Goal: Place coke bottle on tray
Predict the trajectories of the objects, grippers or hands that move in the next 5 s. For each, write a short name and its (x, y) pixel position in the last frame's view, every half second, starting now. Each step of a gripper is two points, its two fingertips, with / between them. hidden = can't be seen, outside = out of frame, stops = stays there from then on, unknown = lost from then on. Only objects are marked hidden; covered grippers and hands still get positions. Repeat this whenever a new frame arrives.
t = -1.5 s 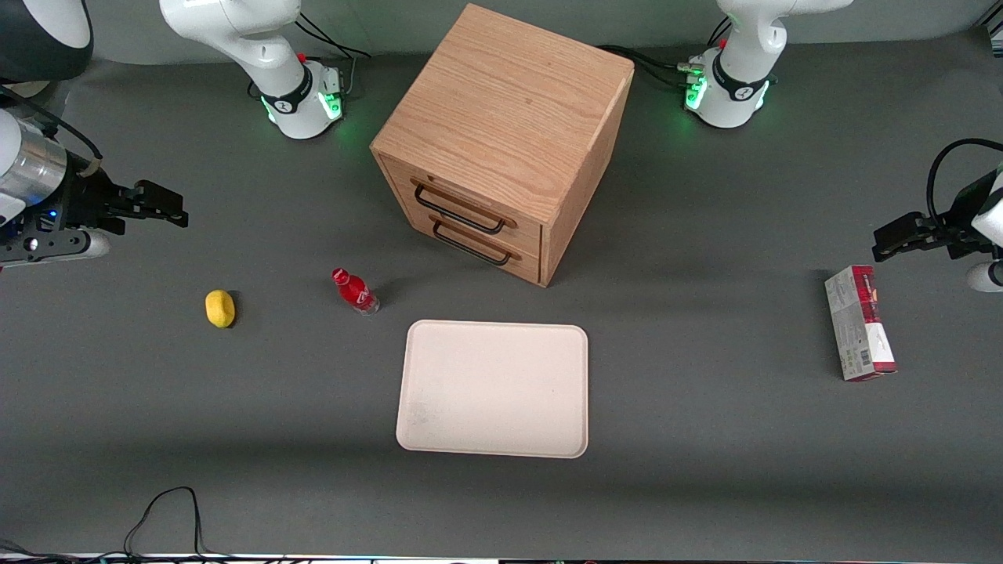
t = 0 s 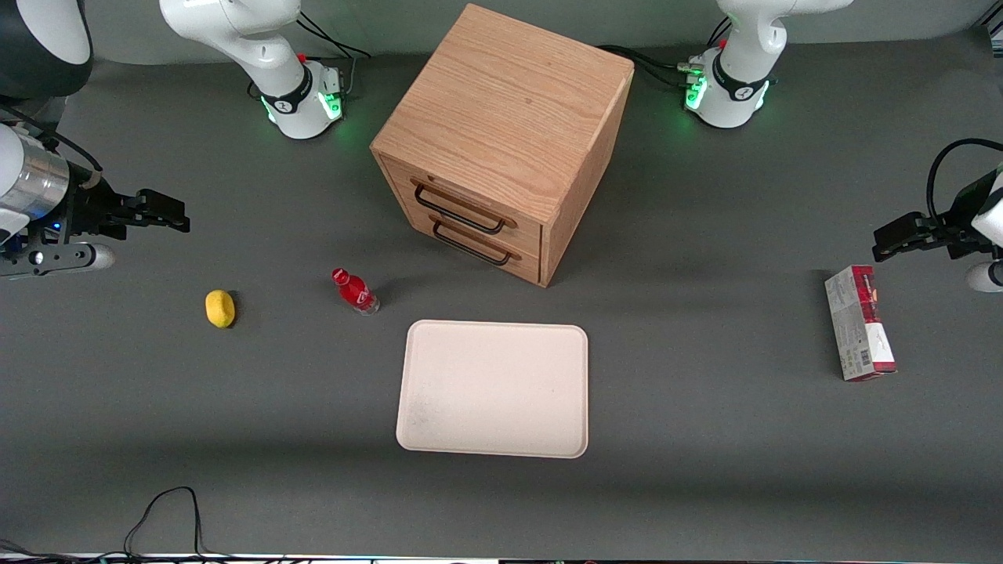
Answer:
red coke bottle: (356, 291) (356, 291) (356, 291) (356, 291) (356, 291) (356, 291) (356, 291) (356, 291) (356, 291) (322, 283) (259, 267)
gripper: (128, 234)/(186, 227) (174, 223)/(234, 220) (216, 214)/(277, 214) (260, 246)/(315, 245) (300, 270)/(347, 270) (316, 270)/(361, 270) (319, 271)/(364, 271) (326, 273)/(357, 273) (335, 274)/(350, 274) (310, 264)/(325, 265) (215, 236)/(234, 238)

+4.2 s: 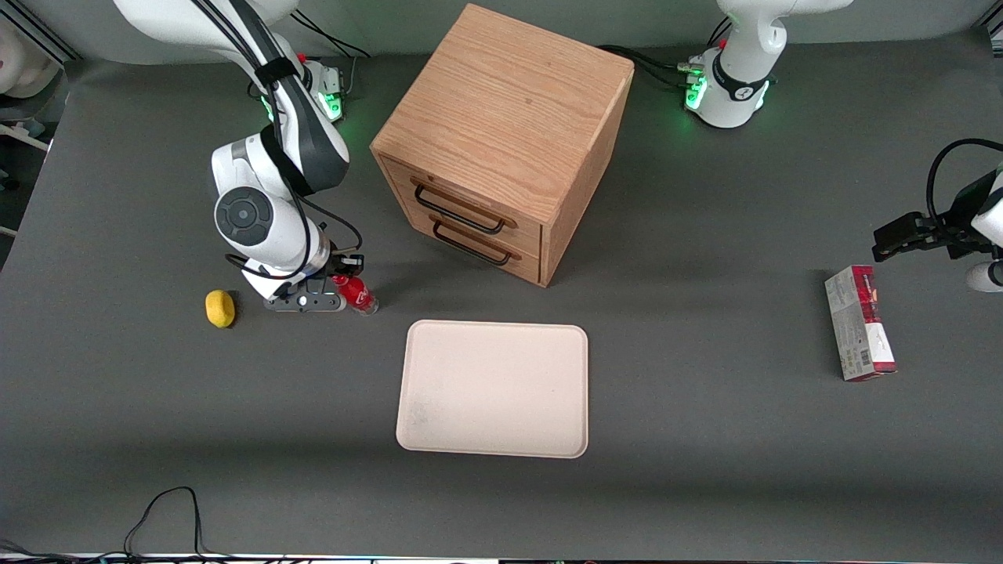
red coke bottle: (356, 291) (302, 278) (240, 264) (270, 304) (332, 366) (373, 406) (398, 412) (408, 412) stops
gripper: (335, 274)/(349, 274) (276, 257)/(293, 258) (201, 234)/(220, 236) (224, 273)/(243, 275) (305, 347)/(322, 351) (350, 382)/(366, 387) (379, 389)/(393, 394) (390, 388)/(404, 392) (386, 390)/(408, 396) (373, 387)/(419, 400) (373, 387)/(419, 400)

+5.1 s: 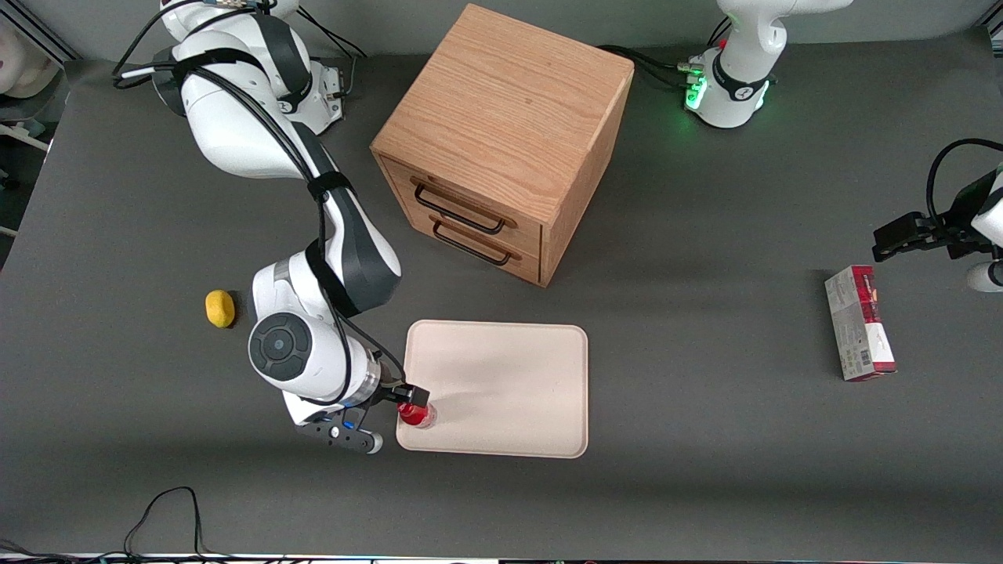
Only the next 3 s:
gripper: (372, 387)/(418, 400) (332, 356)/(383, 365) (210, 290)/(264, 289) (141, 233)/(197, 226) (123, 219)/(180, 213) (128, 217)/(189, 209) unknown

